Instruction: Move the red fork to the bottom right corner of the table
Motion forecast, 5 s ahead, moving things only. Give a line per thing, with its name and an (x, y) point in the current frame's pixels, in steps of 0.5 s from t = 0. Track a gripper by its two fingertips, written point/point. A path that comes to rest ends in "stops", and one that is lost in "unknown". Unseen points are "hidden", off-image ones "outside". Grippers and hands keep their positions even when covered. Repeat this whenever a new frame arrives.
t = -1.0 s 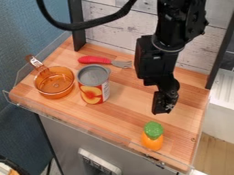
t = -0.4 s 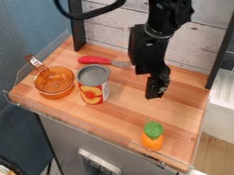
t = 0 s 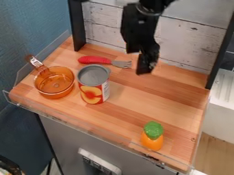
red-handled fork: (105, 62) (105, 62) (105, 62) (105, 62) (105, 62) (105, 62) (103, 62) (100, 59) (101, 39) (115, 50) (127, 71)
black robot gripper: (143, 73)/(133, 52) (119, 51)/(108, 33) (101, 52)/(91, 36) (98, 62)/(91, 46) (98, 66)/(94, 52) (97, 66)/(95, 55) (97, 66)/(95, 59) (94, 62)/(93, 57) (95, 46)/(93, 39) (113, 58)/(110, 50) (126, 80)/(122, 72)

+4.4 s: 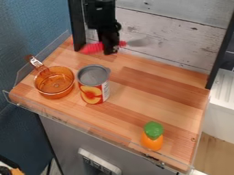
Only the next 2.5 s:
red-handled fork: (113, 45) (125, 67) (137, 88) (149, 109) (153, 114) (155, 115)
orange toy with green top: (152, 136) (153, 136) (153, 137) (153, 137) (150, 137) (147, 137)
black robot gripper: (110, 54)/(108, 46) (123, 76)/(120, 67) (136, 97)/(132, 89) (149, 119)/(144, 111) (154, 125)/(146, 114) (157, 128)/(146, 113)

